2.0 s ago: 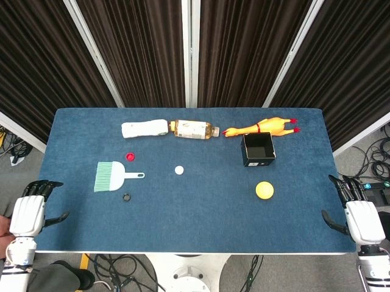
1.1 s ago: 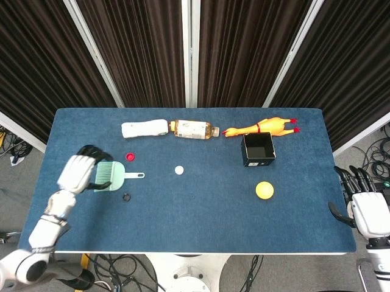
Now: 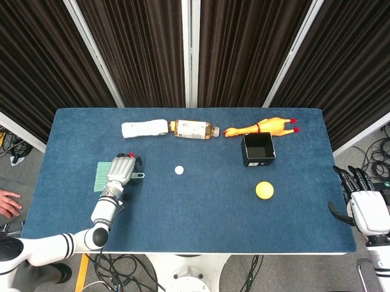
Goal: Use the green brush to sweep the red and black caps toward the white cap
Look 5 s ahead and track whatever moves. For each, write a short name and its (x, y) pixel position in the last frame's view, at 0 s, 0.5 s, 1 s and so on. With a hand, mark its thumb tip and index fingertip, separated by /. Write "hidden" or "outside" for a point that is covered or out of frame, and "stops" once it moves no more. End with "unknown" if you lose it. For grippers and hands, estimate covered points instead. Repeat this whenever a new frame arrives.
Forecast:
green brush: (116, 176) (116, 176) (116, 176) (116, 176) (116, 176) (116, 179) (122, 169) (123, 156) (136, 161) (149, 167) (166, 172)
left robot hand: (135, 183)/(141, 165) (133, 183)/(140, 164) (133, 182)/(138, 169) (132, 182)/(136, 170) (132, 182)/(135, 170) (132, 182)/(136, 170) (134, 173)/(138, 167) (133, 159)/(136, 151) (146, 162)/(150, 153) (160, 169)/(164, 160) (179, 177)/(183, 168)
right robot hand: (329, 203)/(333, 166) (330, 203)/(334, 167) (331, 203)/(336, 167) (332, 203)/(337, 168) (333, 204)/(339, 168) (335, 204)/(341, 169) stops
human hand: (20, 196)/(21, 207) (27, 212)/(26, 218) (21, 218)/(20, 224) stops

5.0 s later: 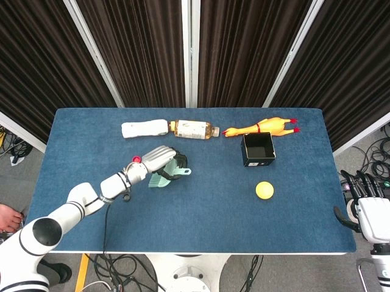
green brush: (166, 172) (144, 161) (143, 165) (165, 168) (167, 167) (135, 171) (122, 185) (130, 187) (146, 174) (162, 163) (147, 177)
red cap: (136, 160) hidden hidden hidden hidden (171, 170) stops
left robot hand: (179, 177)/(183, 168) (155, 163)/(159, 153) (154, 166)/(157, 156) (178, 171)/(181, 162) (177, 170)/(180, 160) (143, 168)/(144, 157) (131, 179)/(128, 169) (140, 181)/(136, 171) (155, 171)/(152, 159) (172, 160)/(169, 148) (156, 175)/(154, 163)
right robot hand: (335, 207)/(341, 171) (334, 207)/(340, 171) (336, 210)/(342, 173) (338, 211)/(345, 174) (337, 208)/(345, 172) (329, 205)/(333, 168) (329, 203)/(333, 167) (330, 204)/(335, 168) (333, 205)/(338, 169) (335, 205)/(339, 169) (331, 205)/(336, 169)

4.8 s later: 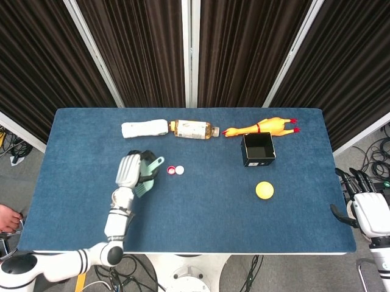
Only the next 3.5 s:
green brush: (147, 175) (146, 180) (161, 172) (178, 168) (153, 177) (134, 187) (127, 193) (127, 193)
left robot hand: (157, 173)/(154, 161) (155, 178)/(153, 166) (171, 169)/(168, 157) (188, 164)/(185, 153) (164, 178)/(166, 166) (146, 192)/(153, 174) (120, 196)/(127, 166) (92, 189)/(92, 156)
right robot hand: (331, 204)/(336, 169) (331, 206)/(336, 169) (336, 207)/(341, 170) (340, 207)/(346, 170) (336, 207)/(342, 170) (334, 206)/(339, 171) (336, 208)/(341, 172) (338, 209)/(344, 173)
human hand: (21, 216)/(19, 221) (22, 218)/(20, 224) (18, 218)/(13, 229) (12, 203)/(8, 212) (14, 209)/(10, 216) (16, 212)/(12, 219) (16, 214)/(12, 220) (15, 215)/(11, 221)

